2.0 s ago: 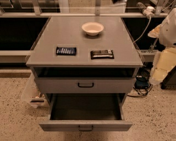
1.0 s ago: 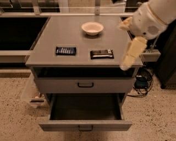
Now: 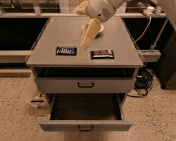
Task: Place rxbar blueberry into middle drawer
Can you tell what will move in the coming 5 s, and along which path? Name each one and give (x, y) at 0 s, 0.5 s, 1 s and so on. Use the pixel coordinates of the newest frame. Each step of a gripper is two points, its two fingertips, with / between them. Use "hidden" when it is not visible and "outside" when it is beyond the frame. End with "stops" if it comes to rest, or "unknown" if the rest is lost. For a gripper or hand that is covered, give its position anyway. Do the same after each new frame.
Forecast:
robot gripper: (83, 49)/(74, 11) (80, 51)/(73, 16) (75, 51)/(68, 22) (68, 54)/(60, 29) (66, 56)/(58, 32) (68, 57)/(62, 35) (74, 59)/(71, 37) (75, 60)/(73, 38) (73, 59)/(71, 37) (69, 58)/(68, 35) (68, 59)/(67, 37)

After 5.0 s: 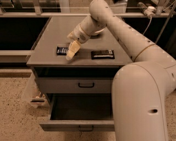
blue rxbar blueberry bar: (66, 51) (66, 51) (66, 51) (66, 51) (67, 51) (67, 51) (67, 51) (75, 55) (87, 59) (96, 71) (103, 83)
robot gripper: (68, 59)/(67, 37) (67, 61)/(67, 41) (66, 60)/(66, 44) (65, 58)/(65, 45) (64, 56)/(64, 46) (64, 54)/(64, 46) (64, 54)/(64, 46) (72, 58)/(71, 50) (84, 62)/(84, 53) (92, 73)/(93, 65) (98, 85)/(101, 77)

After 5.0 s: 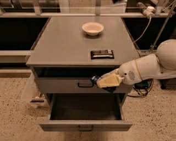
blue rxbar blueberry bar: (103, 83) (106, 88) (107, 90) (108, 99) (106, 104) (103, 109) (104, 110) (105, 110) (106, 109) (106, 112) (106, 112)
robot gripper: (98, 85)/(101, 77) (101, 89)/(104, 82) (101, 91)/(104, 84) (102, 99)/(105, 94) (100, 104)/(103, 100) (98, 109)/(101, 105) (99, 109)/(101, 106) (100, 108)/(103, 106) (101, 108)/(105, 105) (102, 109)/(107, 107) (102, 109)/(107, 107)

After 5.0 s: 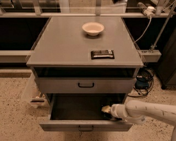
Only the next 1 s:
robot gripper: (102, 109)/(107, 107) (99, 108)/(109, 107) (96, 106)/(111, 108)

